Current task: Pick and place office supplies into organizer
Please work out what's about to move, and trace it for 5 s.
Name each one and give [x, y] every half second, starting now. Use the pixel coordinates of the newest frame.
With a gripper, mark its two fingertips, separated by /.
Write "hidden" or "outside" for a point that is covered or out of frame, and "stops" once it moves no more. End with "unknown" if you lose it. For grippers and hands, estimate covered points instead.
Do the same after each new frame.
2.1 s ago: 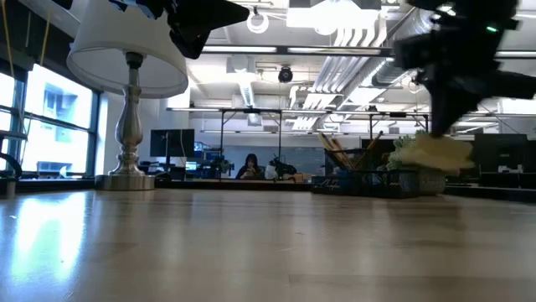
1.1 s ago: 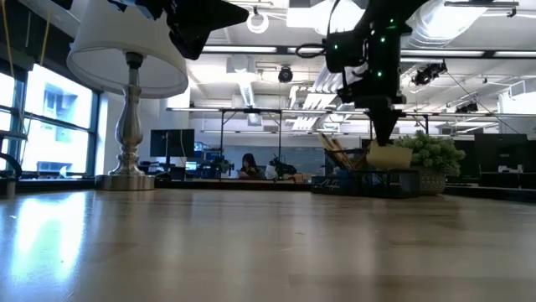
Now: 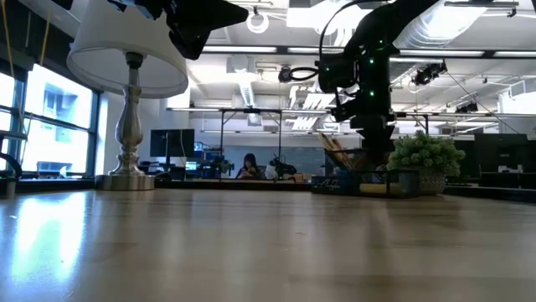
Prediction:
robot's left gripper: [251, 15]/outside [251, 16]/outside [252, 3]/outside outside [177, 33]/[166, 14] [143, 36]/[129, 18] [126, 33]/[110, 18] [123, 35]/[109, 20] [132, 55]/[121, 45] [133, 63]/[130, 60] [131, 61]/[130, 60]
robot's right gripper: [378, 162]/[380, 160] [378, 162]/[378, 160] [350, 92]/[350, 96] [369, 93]/[366, 98] [394, 98]/[389, 102] [405, 108]/[399, 111] [408, 83]/[402, 88] [416, 75]/[410, 80] [419, 78]/[413, 83] [420, 85]/[414, 90] [419, 82]/[418, 83]

